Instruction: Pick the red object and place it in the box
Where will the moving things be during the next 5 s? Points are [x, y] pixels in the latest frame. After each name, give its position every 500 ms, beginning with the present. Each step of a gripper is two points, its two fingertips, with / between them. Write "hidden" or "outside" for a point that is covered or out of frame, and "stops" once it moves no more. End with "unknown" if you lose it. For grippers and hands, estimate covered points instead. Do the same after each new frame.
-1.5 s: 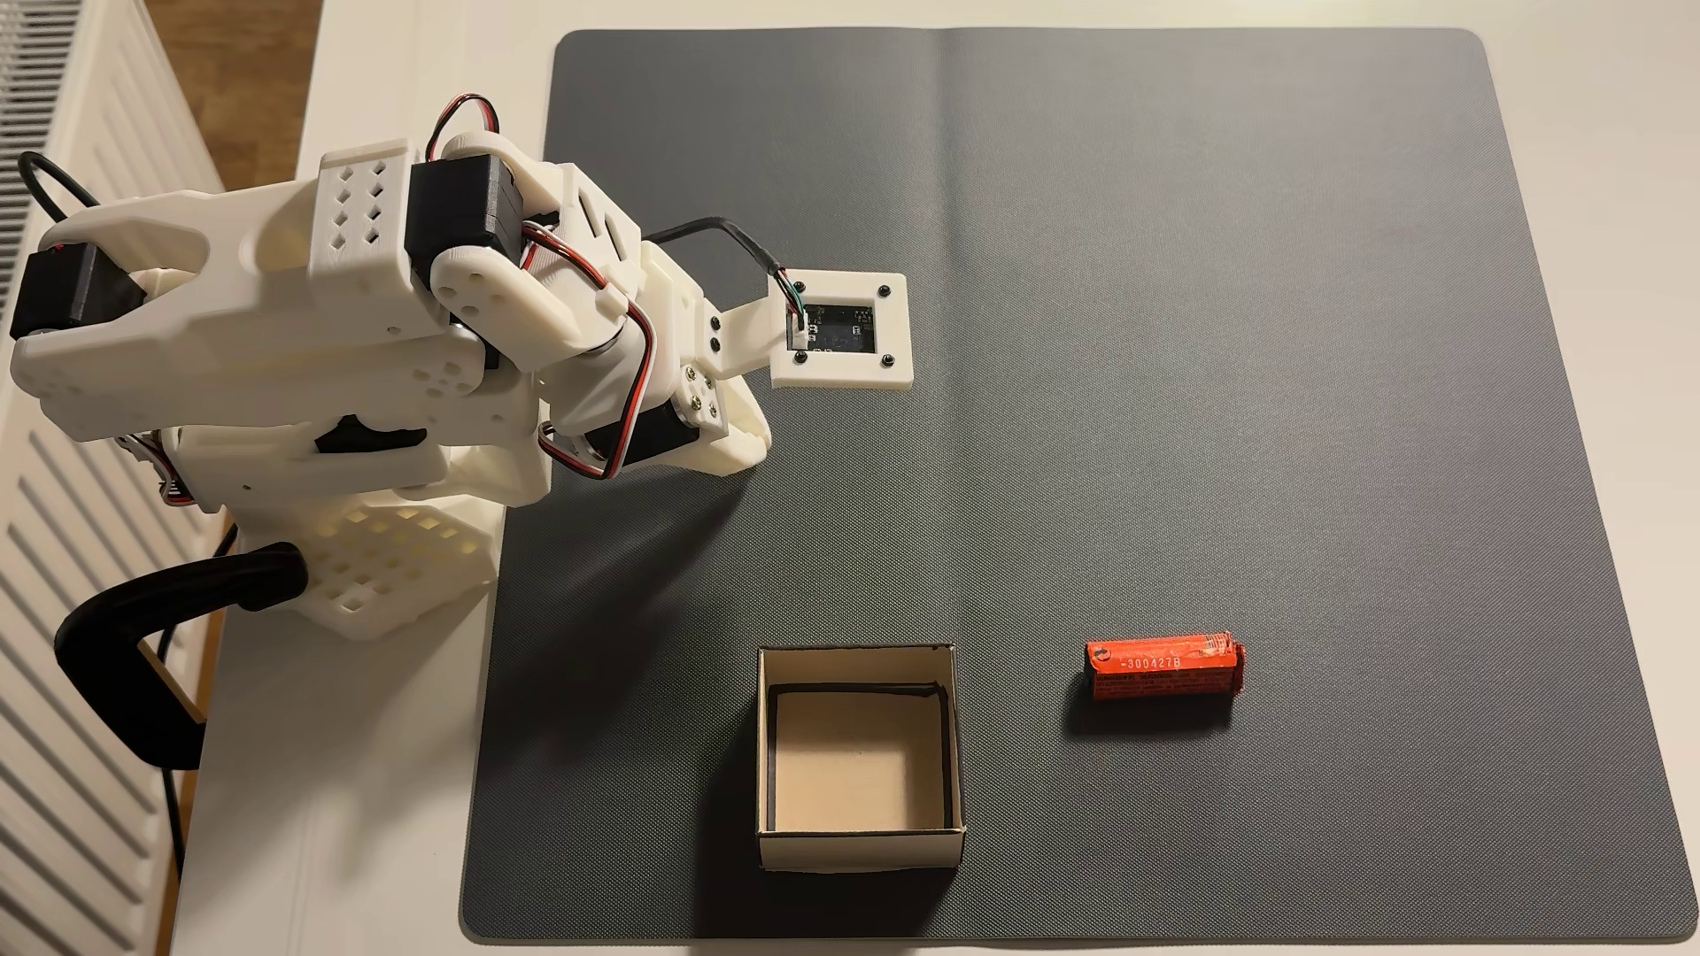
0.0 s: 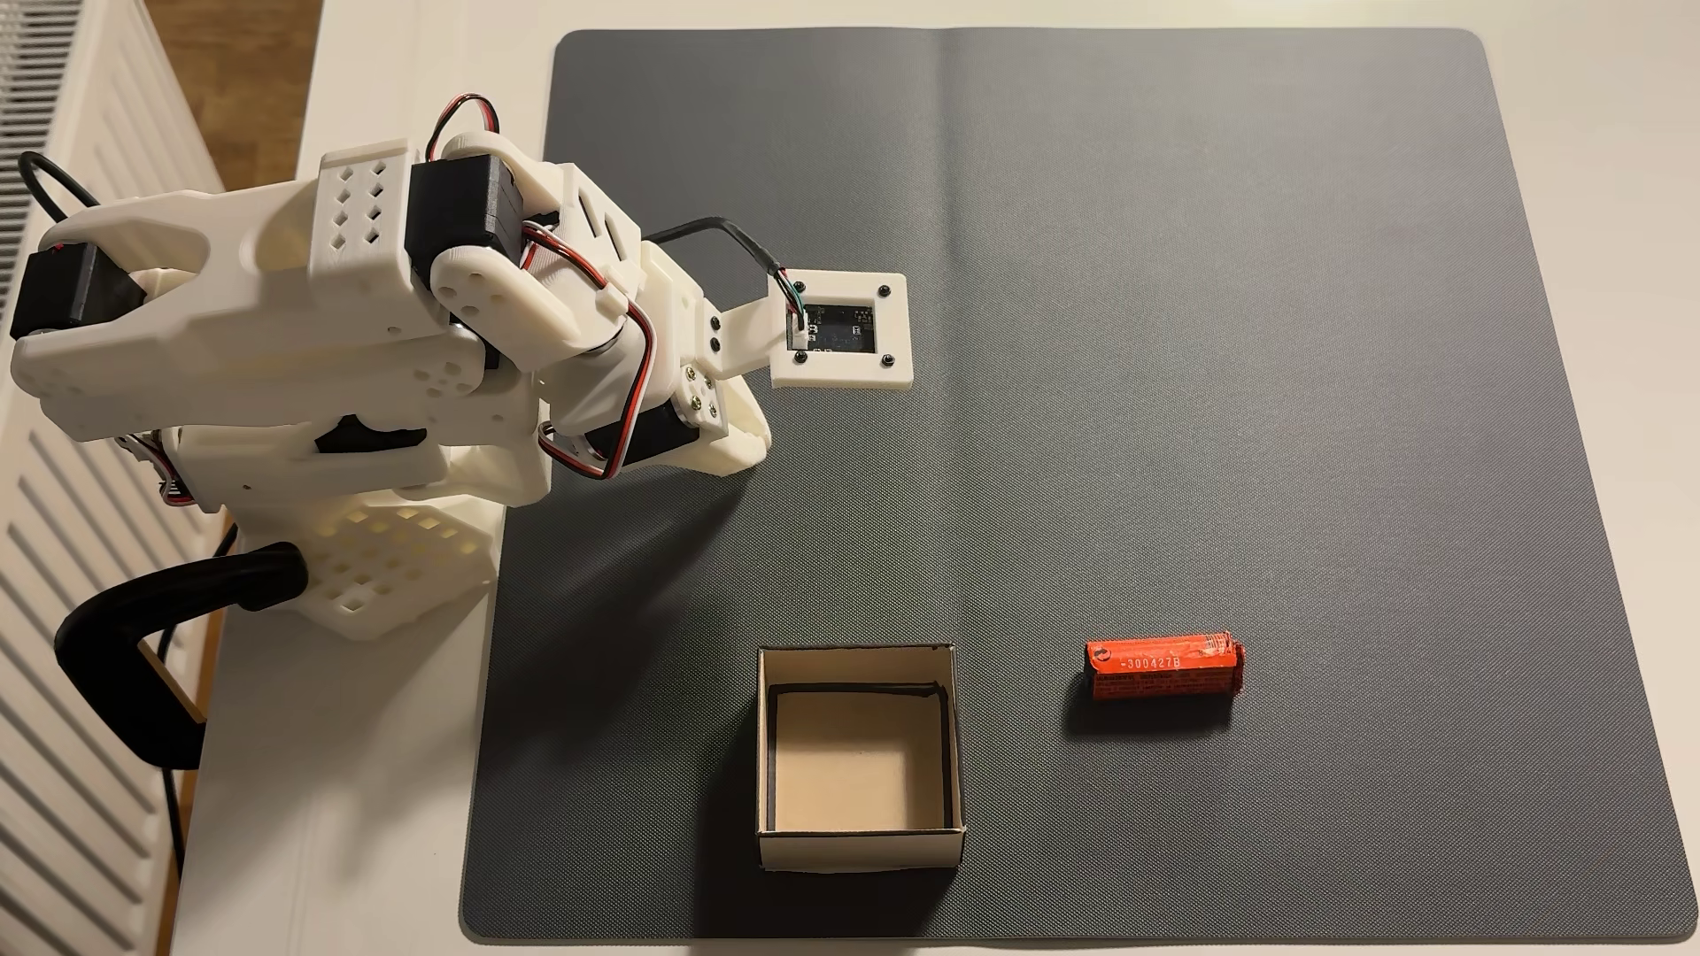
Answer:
red rectangular packet: [1161, 667] [1161, 667] [1161, 667] [1161, 667] [1161, 667] [1161, 667] [1161, 658] [1161, 643] [1140, 637] [1065, 510] [872, 581]
gripper: [794, 491]/[794, 490] [838, 435]/[838, 435] [937, 474]/[937, 474] [1123, 655]/[1123, 654] [1166, 688]/[1191, 598] [1221, 689]/[1238, 591] [1198, 668]/[1211, 572] [1188, 679]/[1196, 626] [1187, 693]/[1189, 661] [1120, 578]/[1124, 546] [908, 644]/[920, 613]

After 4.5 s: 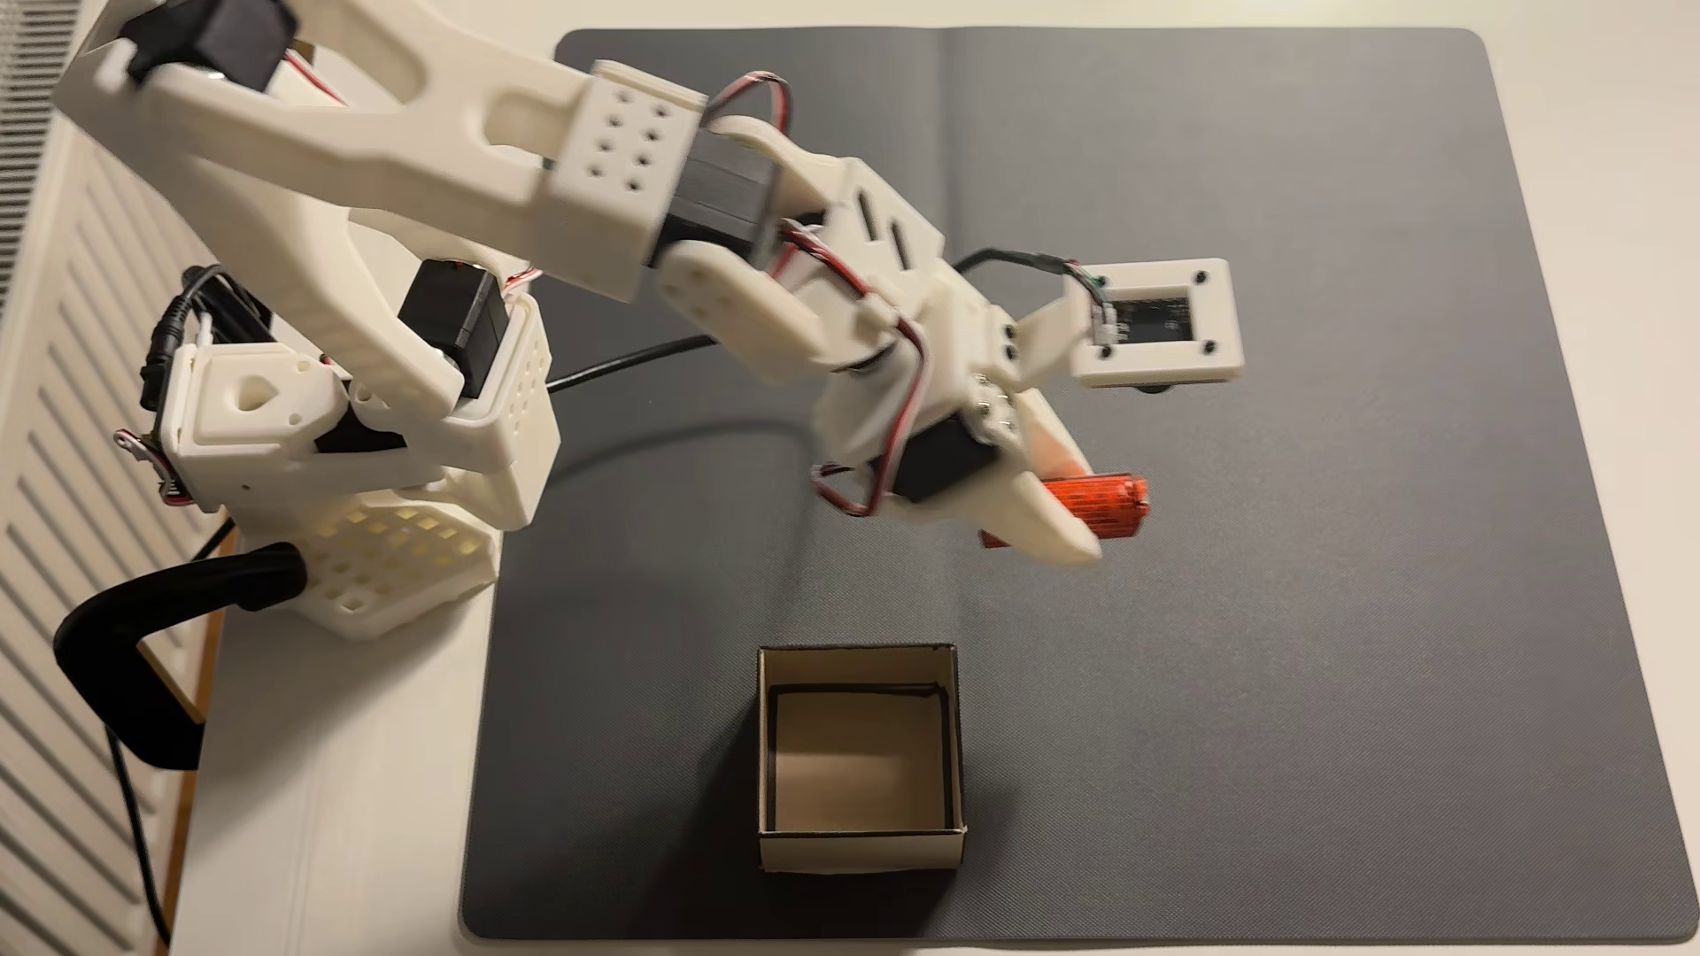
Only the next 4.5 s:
red rectangular packet: [1065, 510] [872, 581] [794, 682] [871, 781] stops
gripper: [1120, 578]/[1124, 546] [908, 644]/[920, 613] [817, 735]/[839, 706] [842, 750]/[885, 691] [948, 561]/[958, 534] [947, 466]/[947, 466] [889, 496]/[889, 496] [792, 533]/[792, 533] stops

